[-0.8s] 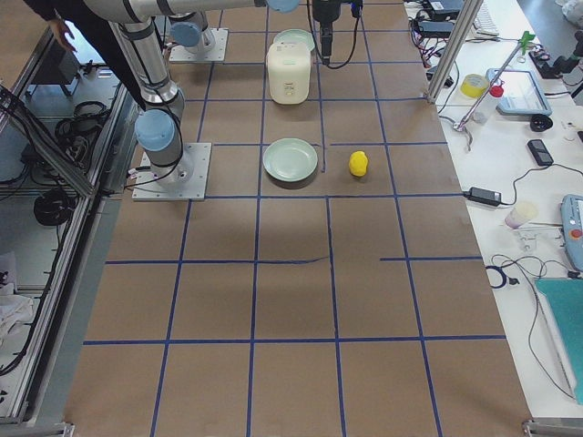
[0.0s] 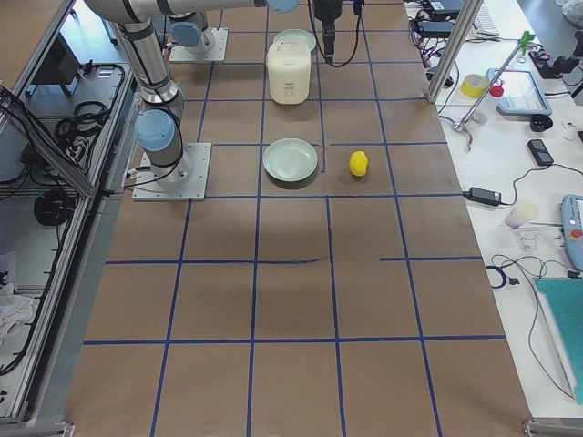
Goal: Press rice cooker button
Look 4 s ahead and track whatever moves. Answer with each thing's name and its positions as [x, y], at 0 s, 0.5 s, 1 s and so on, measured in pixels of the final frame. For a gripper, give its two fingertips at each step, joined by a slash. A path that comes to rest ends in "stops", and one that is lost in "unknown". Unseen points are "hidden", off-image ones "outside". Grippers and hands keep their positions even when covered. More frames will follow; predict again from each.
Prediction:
cream rice cooker: [289, 72] [289, 72] [289, 72] [289, 72] [289, 72] [289, 72] [289, 71] [289, 67] [288, 57]
black robot gripper: [328, 64]/[330, 63] [325, 64]/[326, 63] [306, 58]/[308, 57] [293, 57]/[294, 56] [289, 61]/[291, 60] [289, 62]/[291, 61] [292, 60]/[294, 59] [300, 57]/[301, 57] [316, 55]/[318, 54]

